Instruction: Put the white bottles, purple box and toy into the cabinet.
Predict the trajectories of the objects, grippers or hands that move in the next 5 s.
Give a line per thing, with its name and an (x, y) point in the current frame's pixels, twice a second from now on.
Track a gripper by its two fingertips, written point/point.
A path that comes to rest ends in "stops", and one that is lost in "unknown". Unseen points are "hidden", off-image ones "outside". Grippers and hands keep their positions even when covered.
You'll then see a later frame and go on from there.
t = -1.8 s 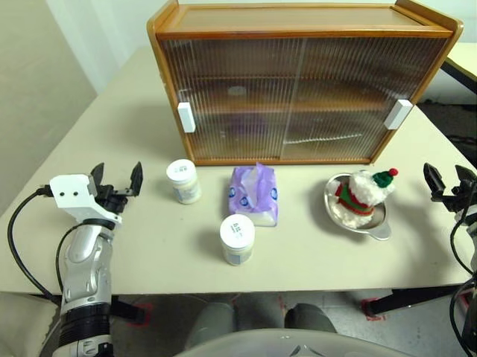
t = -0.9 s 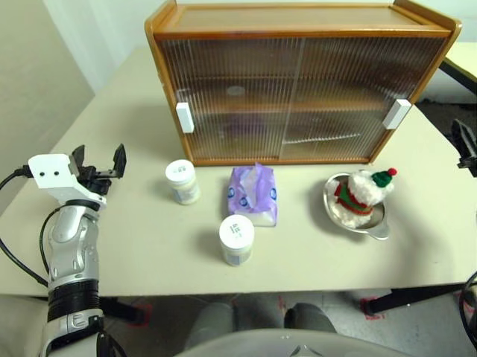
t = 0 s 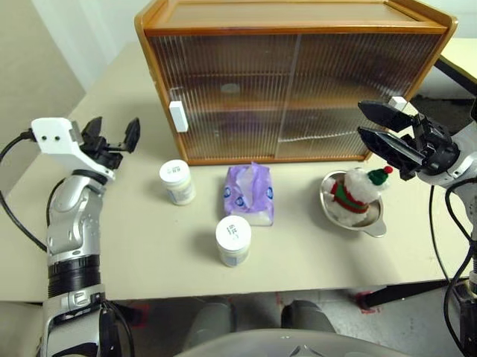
ribbed glass sliding door: (229, 95) (232, 94) (235, 94) (240, 94) (262, 94) (284, 94) (303, 93) (321, 91) (332, 93) (340, 93) (344, 94)
left gripper: (101, 117)/(138, 118) (135, 118)/(156, 118) (169, 119)/(174, 118) (180, 116)/(185, 116) (199, 114)/(205, 115) (220, 111)/(225, 112) (238, 109)/(243, 110) (256, 106)/(261, 109) (200, 119)/(214, 129) (166, 145)/(186, 160) (156, 166)/(179, 184)
right gripper: (357, 128)/(358, 103) (354, 126)/(356, 102) (352, 123)/(354, 100) (353, 123)/(355, 100) (354, 124)/(357, 102) (357, 125)/(360, 102) (360, 124)/(364, 102) (363, 123)/(367, 101) (349, 119)/(350, 99) (343, 120)/(343, 100) (342, 121)/(342, 101)

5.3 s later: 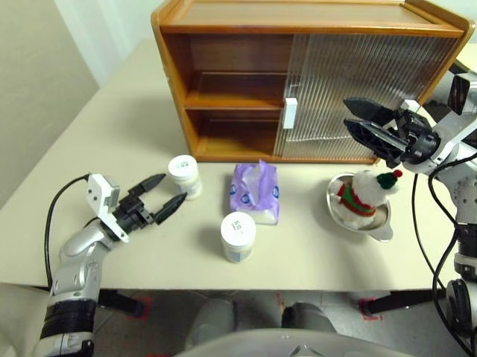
ribbed glass sliding door: (344, 94) (340, 93) (336, 93) (335, 93) (338, 94) (337, 93) (337, 93) (336, 92) (336, 92) (333, 92) (330, 91)
white bottle: (185, 177) (181, 179) (178, 181) (179, 179) (194, 155) (204, 146) (214, 138) (222, 131) stops
left gripper: (165, 174)/(187, 193) (169, 173)/(190, 191) (173, 172)/(195, 189) (174, 171)/(196, 183) (189, 148)/(211, 158) (197, 141)/(220, 148) (205, 135)/(228, 139) (211, 131)/(233, 133) (211, 130)/(235, 131) (209, 130)/(241, 133) (195, 137)/(227, 139)

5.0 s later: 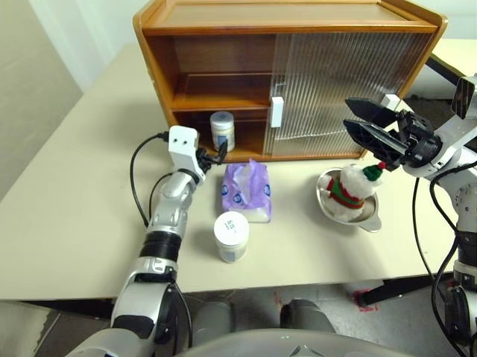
white bottle: (223, 132) (223, 132) (225, 132) (228, 131) (236, 130) (245, 130) (252, 129) stops
left gripper: (195, 137)/(227, 139) (203, 131)/(208, 131) (206, 125)/(211, 125) (210, 128)/(216, 128) (219, 126)/(224, 126) (226, 126)/(231, 126) (227, 128)/(232, 128) (217, 126)/(225, 127) (214, 123)/(233, 131) (202, 155)/(215, 180) (201, 201)/(201, 240)

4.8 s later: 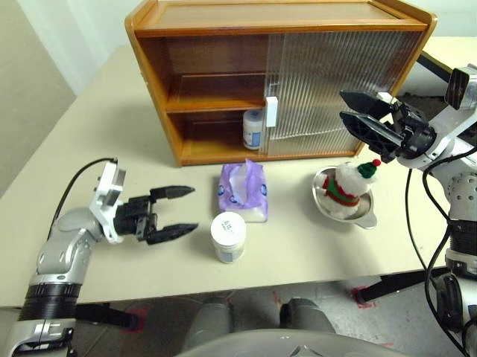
white bottle: (229, 237) (229, 237) (227, 238) (227, 238) (227, 237) (214, 216) (202, 171) (207, 151) (205, 140) (206, 135) (208, 132)
left gripper: (195, 190)/(198, 225) (209, 218)/(204, 261) (225, 218)/(220, 262) (231, 220)/(226, 261) (231, 221)/(227, 259) (215, 205)/(216, 238) (199, 166)/(210, 187) (200, 148)/(220, 160) (194, 139)/(218, 146) (196, 135)/(220, 140) (198, 132)/(221, 135)

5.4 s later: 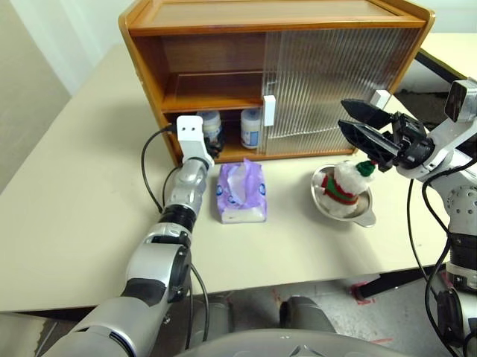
purple tissue pack: (241, 192) (241, 192) (241, 192) (241, 192) (241, 191) (241, 191) (241, 193) (241, 186) (234, 121) (221, 80) (209, 69)
left gripper: (200, 129)/(223, 131) (195, 127)/(226, 129) (192, 129)/(223, 131) (209, 135)/(231, 149) (221, 165)/(233, 190) (232, 191)/(236, 224) (236, 202)/(238, 216) (237, 195)/(239, 199) (230, 134)/(232, 138) (222, 88)/(225, 91) (214, 67)/(219, 68)

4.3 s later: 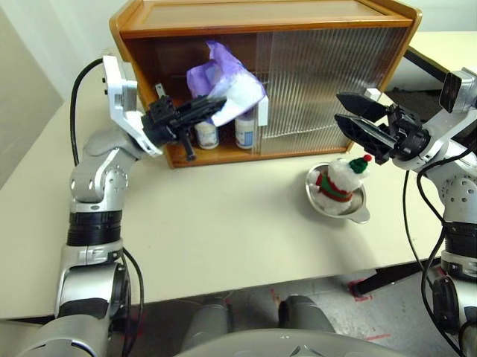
purple tissue pack: (227, 85) (214, 74) (203, 66) (200, 72) (203, 72) (204, 71) (202, 72) (201, 71) (201, 69) (198, 71) (197, 71)
left gripper: (225, 97)/(227, 100) (217, 76)/(222, 77) (209, 58)/(220, 58) (201, 54)/(238, 54) (203, 56)/(235, 62) (208, 74)/(222, 79) (211, 81)/(217, 81) (216, 80)/(221, 80) (244, 85)/(248, 86) (280, 101)/(285, 102) (286, 104)/(291, 105)

